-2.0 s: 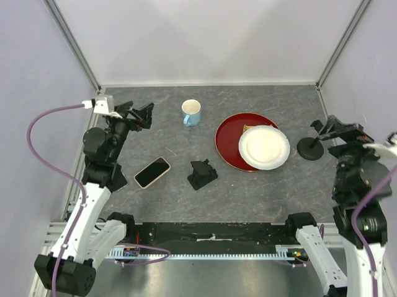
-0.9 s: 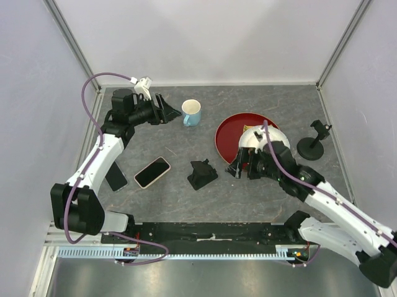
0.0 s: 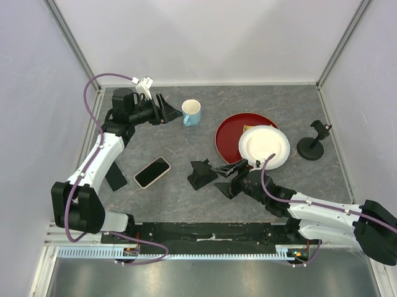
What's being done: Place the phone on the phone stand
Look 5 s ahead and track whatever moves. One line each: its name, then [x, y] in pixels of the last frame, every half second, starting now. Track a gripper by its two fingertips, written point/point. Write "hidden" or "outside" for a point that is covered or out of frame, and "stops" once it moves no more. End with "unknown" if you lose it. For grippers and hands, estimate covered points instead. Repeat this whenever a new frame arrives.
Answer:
black folding phone stand: [202, 174] [202, 174] [202, 174] [201, 173] [199, 181] [198, 189] [197, 200] [201, 200] stops
robot's left gripper: [174, 115]/[182, 114] [172, 114]/[180, 112] [165, 109]/[172, 107] stops
robot's right gripper: [213, 169]/[215, 183] [207, 171]/[208, 180] [202, 169]/[203, 176] [204, 169]/[204, 171] [205, 176]/[205, 176] [204, 186]/[204, 186] [199, 201]/[199, 201] [204, 201]/[204, 201] [204, 201]/[204, 201] [204, 200]/[205, 203] [207, 197]/[207, 201]

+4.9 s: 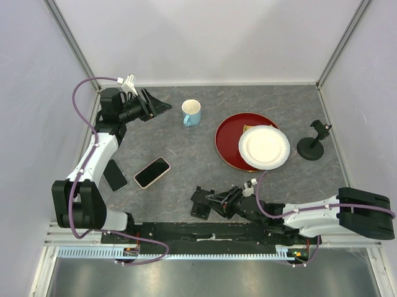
robot's left gripper: [165, 109]/[171, 106] [166, 110]/[172, 107] [166, 110]/[172, 107] [167, 110]/[172, 107] [167, 110]/[172, 107] [168, 111]/[174, 108] [180, 118]/[193, 120] [161, 154]/[176, 159] [149, 167]/[165, 175] [145, 160]/[162, 167] [146, 163]/[164, 164]
robot's right gripper: [206, 197]/[207, 202] [202, 194]/[202, 196] [198, 196]/[198, 196] [198, 198]/[198, 198] [199, 195]/[203, 203] [208, 181]/[219, 189] [221, 178]/[241, 170] [222, 186]/[239, 174] [223, 192]/[235, 176] stops

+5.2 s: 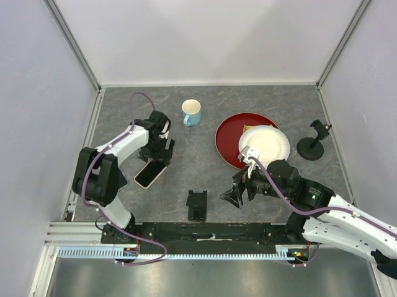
phone in cream case: [151, 172] [151, 171] [150, 171] [150, 171] [155, 169] [168, 164] [177, 165] [179, 166] [178, 167] [183, 170] [182, 171]
robot's left gripper: [149, 162]/[167, 165] [145, 165]/[163, 170] [146, 167]/[163, 169] [148, 167]/[162, 170] [149, 167]/[163, 169] [164, 156]/[177, 158] [173, 158]/[185, 161] [176, 158]/[188, 162] [174, 158]/[187, 163] [179, 161]/[192, 166] [178, 164]/[190, 168]
robot's right gripper: [221, 195]/[232, 178] [220, 195]/[231, 178] [221, 194]/[232, 177] [221, 193]/[233, 176] [220, 192]/[232, 177] [214, 180]/[232, 175] [205, 152]/[218, 155] [190, 152]/[200, 154] [189, 155]/[197, 156] [191, 145]/[199, 147] [187, 156]/[193, 157]

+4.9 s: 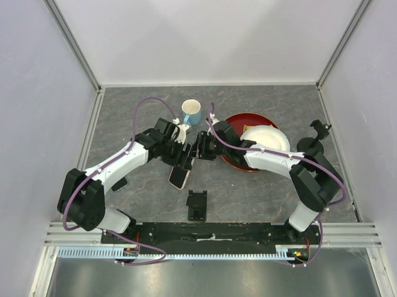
phone in cream case: [182, 171] [182, 171] [182, 171] [184, 161] [205, 156] [212, 150] [215, 142] [218, 145] [221, 158] [219, 167] [220, 169]
robot's left gripper: [178, 163]/[190, 168] [177, 164]/[190, 169] [178, 162]/[191, 167] [180, 152]/[192, 159] [181, 147]/[193, 156] [212, 147]/[221, 163] [214, 143]/[216, 146] [213, 150]/[213, 150] [215, 162]/[215, 162] [218, 170]/[218, 170] [220, 170]/[220, 170]
robot's right gripper: [187, 155]/[193, 156] [185, 156]/[187, 157] [188, 155]/[190, 155] [198, 147]/[200, 148] [215, 148]/[216, 149] [228, 139]/[229, 140] [230, 138]/[231, 140] [226, 138]/[237, 145] [239, 149]/[253, 141] [229, 164]/[233, 149] [229, 170]/[230, 162]

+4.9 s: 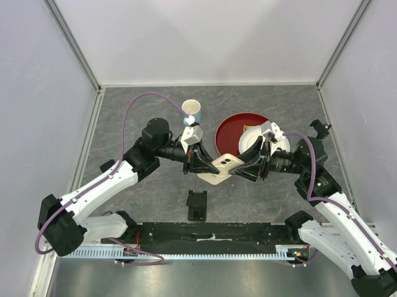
phone in cream case: [221, 169] [217, 172] [216, 179] [202, 192] hidden hidden hidden hidden hidden hidden hidden
robot's left gripper: [220, 170]/[220, 170] [219, 168]/[218, 172] [182, 118]/[197, 131] [156, 113]/[176, 116] [157, 114]/[177, 117] [157, 114]/[177, 117] [158, 115]/[178, 118] stops
robot's right gripper: [229, 170]/[230, 162] [225, 164]/[225, 164] [224, 172]/[224, 171] [199, 192]/[199, 191] [191, 197]/[191, 195] [190, 196]/[191, 195] [191, 194]/[191, 192] stops

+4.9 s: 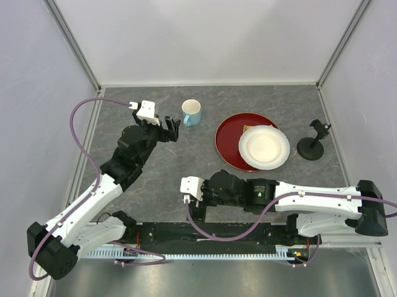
robot's left gripper: [160, 116]/[179, 119] [161, 116]/[180, 120] [161, 116]/[180, 120] [161, 116]/[180, 120] [160, 116]/[179, 119] [160, 116]/[179, 119] [163, 117]/[182, 121] [167, 118]/[185, 122] stops
robot's right gripper: [194, 193]/[194, 191] [194, 195]/[194, 191] [192, 206]/[194, 194] [192, 215]/[194, 195] [196, 200]/[207, 177] [252, 152]/[276, 154] [301, 130]/[322, 143] [320, 128]/[333, 139] [319, 134]/[327, 140] [321, 134]/[327, 139] [327, 137]/[327, 137]

